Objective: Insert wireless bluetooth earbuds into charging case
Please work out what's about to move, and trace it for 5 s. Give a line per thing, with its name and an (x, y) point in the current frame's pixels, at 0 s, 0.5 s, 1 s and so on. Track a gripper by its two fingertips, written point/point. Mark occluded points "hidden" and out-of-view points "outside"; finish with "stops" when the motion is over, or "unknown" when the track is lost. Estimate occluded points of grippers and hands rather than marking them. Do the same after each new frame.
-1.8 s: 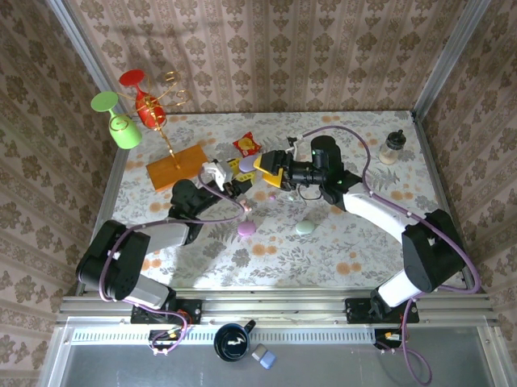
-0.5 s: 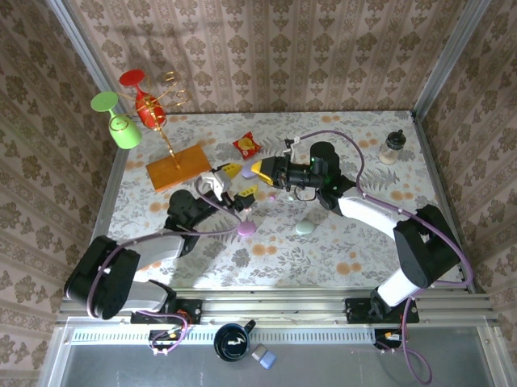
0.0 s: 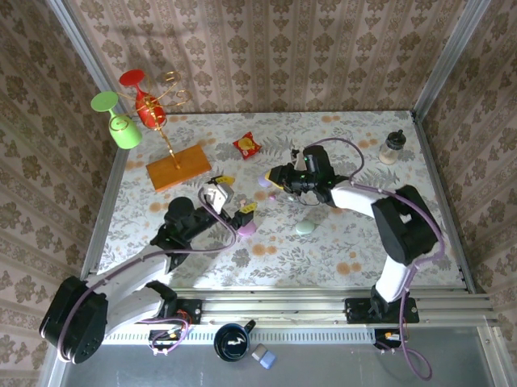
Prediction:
lavender earbud case: (266, 180) (256, 174) stops
pink-purple earbud case: (246, 228) (246, 228) (246, 228) (246, 228) (247, 228) hidden hidden (284, 221) (285, 220) (287, 218) (282, 205)
robot's left gripper: (235, 181)/(255, 202) (231, 194)/(251, 214) (239, 208)/(250, 232) (242, 214)/(249, 236) (247, 225)/(249, 237) (247, 226)/(248, 235) (269, 212)/(270, 223) (280, 216)/(280, 227) (283, 217)/(283, 229) (284, 213)/(284, 231) (277, 198)/(286, 225)
robot's right gripper: (266, 176)/(270, 179) (257, 170)/(262, 173) (255, 165)/(270, 171) (286, 164)/(302, 170) (304, 173)/(322, 182) (309, 178)/(326, 189) (305, 202)/(317, 208) (291, 221)/(299, 226) (279, 218)/(284, 221) (280, 218)/(283, 219) (285, 201)/(286, 204)

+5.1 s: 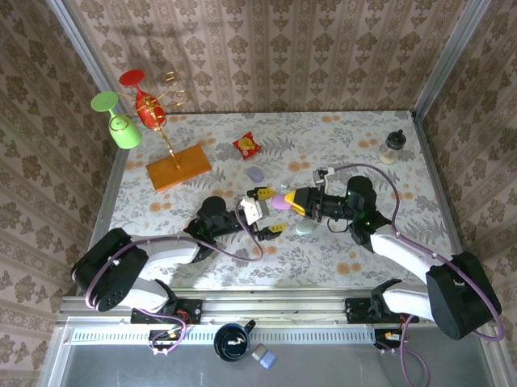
pink-purple earbud case: (281, 202) (275, 185) (275, 181) (275, 181) (275, 181) (276, 182) (276, 185) (267, 187) (263, 189) stops
robot's left gripper: (277, 196)/(287, 222) (272, 178)/(281, 203) (278, 177)/(282, 196) (280, 179)/(283, 197) (277, 177)/(281, 193) (277, 181)/(280, 192) (278, 183)/(280, 194) (265, 185)/(268, 195) (261, 189)/(264, 198) (261, 191)/(264, 200) (263, 192)/(266, 201)
robot's right gripper: (286, 198)/(286, 201) (281, 180)/(280, 185) (281, 177)/(280, 181) (282, 177)/(280, 181) (281, 177)/(279, 181) (281, 179)/(279, 183) (283, 175)/(282, 182) (285, 171)/(296, 166) (269, 204)/(283, 174) (268, 201)/(284, 171) (270, 194)/(288, 167)

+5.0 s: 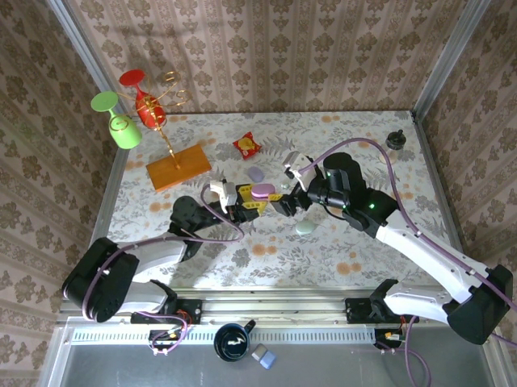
pink-purple earbud case: (263, 191) (263, 189) (255, 184) (245, 178) (223, 172) (201, 165) (192, 163) (192, 163) (192, 164) (205, 169) (230, 178)
pink-purple earbud: hidden hidden hidden (272, 197) hidden hidden hidden hidden hidden hidden (283, 195)
robot's left gripper: (263, 192)/(266, 201) (264, 193)/(267, 202) (257, 187)/(261, 196) (242, 182)/(247, 189) (206, 171)/(213, 176) (194, 167)/(202, 171) (193, 168)/(201, 172) (193, 169)/(201, 173) (193, 169)/(201, 173) (205, 174)/(212, 178) (233, 185)/(239, 192)
robot's right gripper: (270, 194)/(288, 167) (273, 177)/(293, 157) (298, 166)/(319, 154) (298, 181)/(322, 172) (279, 193)/(294, 182) (271, 198)/(279, 189) (271, 197)/(277, 190) (270, 198)/(275, 191) (270, 196)/(272, 193) (278, 192)/(282, 190) (284, 190)/(287, 191)

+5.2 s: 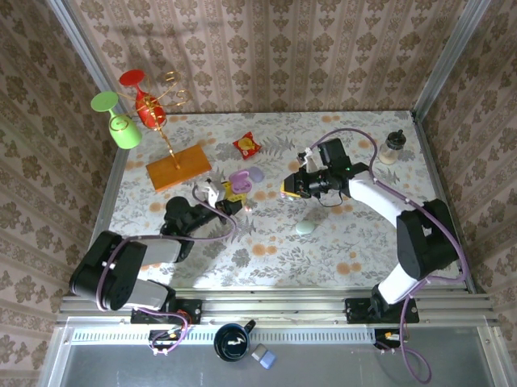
pink-purple earbud case: (241, 182) (254, 180) (264, 179) (269, 177) (271, 177) (271, 177) (267, 178) (261, 181) (262, 186) stops
pink-purple earbud: (283, 195) (278, 189) (267, 186) (268, 183) (267, 181) (267, 181) (264, 183) (258, 185) (258, 191) stops
robot's left gripper: (240, 186)/(245, 193) (254, 186)/(259, 193) (266, 182)/(270, 189) (270, 179)/(275, 187) (271, 179)/(275, 187) (271, 179)/(275, 187) (267, 177)/(272, 185) (260, 184)/(265, 192) (261, 191)/(266, 199) stops
robot's right gripper: (281, 189)/(283, 190) (279, 182)/(281, 183) (266, 176)/(268, 178) (267, 174)/(269, 175) (265, 176)/(267, 177) (263, 175)/(269, 177) (268, 173)/(276, 174) (316, 164)/(326, 168) (315, 171)/(325, 175) (313, 170)/(321, 173) (313, 167)/(321, 170)

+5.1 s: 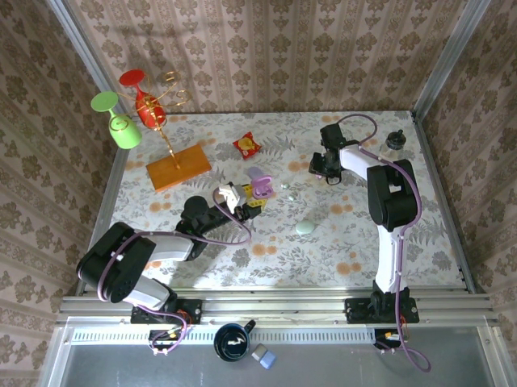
pink-purple earbud case: (263, 187) (258, 189) (254, 190) (245, 187) (238, 185) (238, 185) (238, 185) (239, 187) (245, 187) (251, 189) (256, 193)
pink-purple earbud: (258, 193) (254, 194) (250, 196) (241, 193) (235, 191) (234, 191) (234, 191) (236, 192) (242, 193) (248, 194) (252, 198)
pink-purple earbud: (318, 176) (318, 184) (318, 192) (320, 205) (321, 214) (322, 215) (322, 215) (322, 215) hidden hidden (267, 189)
robot's left gripper: (261, 190)/(266, 198) (261, 190)/(266, 198) (252, 193)/(257, 200) (241, 191)/(246, 198) (238, 189)/(244, 196) (237, 189)/(243, 196) (238, 189)/(243, 196) (238, 190)/(244, 197) (245, 190)/(250, 198) (252, 192)/(256, 199) (256, 195)/(259, 204)
robot's right gripper: (314, 169)/(321, 171) (316, 172)/(321, 172) (312, 189)/(317, 189) (313, 211)/(318, 210) (314, 213)/(324, 209) (315, 211)/(324, 206) (318, 213)/(325, 209) (319, 212)/(323, 209) (310, 199)/(315, 197) (285, 194)/(289, 192) (266, 184)/(269, 181)

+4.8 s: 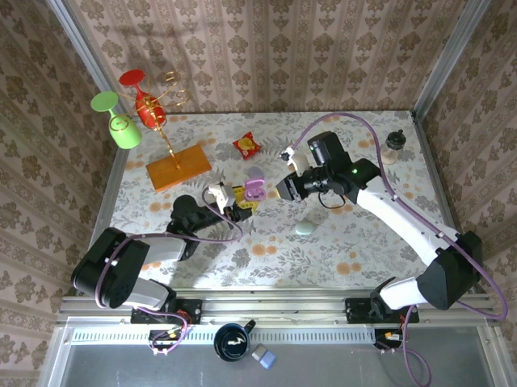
pink-purple earbud case: (255, 190) (256, 193) (256, 192) (256, 192) (256, 192) (256, 191) (255, 191) (254, 193) (254, 185) (257, 178) (259, 177)
pink-purple earbud: (276, 191) (263, 192) (260, 194) (259, 196) (259, 196) (259, 195) hidden hidden hidden hidden hidden
robot's left gripper: (254, 193)/(258, 201) (256, 196)/(260, 204) (256, 196)/(260, 204) (256, 195)/(259, 203) (256, 194)/(259, 203) (255, 194)/(259, 202) (255, 193)/(258, 202) (254, 192)/(258, 200) (253, 185)/(257, 192) (257, 178)/(262, 186) (257, 176)/(262, 184)
robot's right gripper: (275, 189)/(278, 186) (260, 188)/(263, 185) (259, 191)/(262, 188) (259, 193)/(261, 190) (258, 196)/(263, 190) (261, 191)/(269, 181) (252, 185)/(261, 175) (256, 191)/(264, 181) (260, 178)/(271, 184) (256, 173)/(261, 180) (258, 175)/(260, 178)

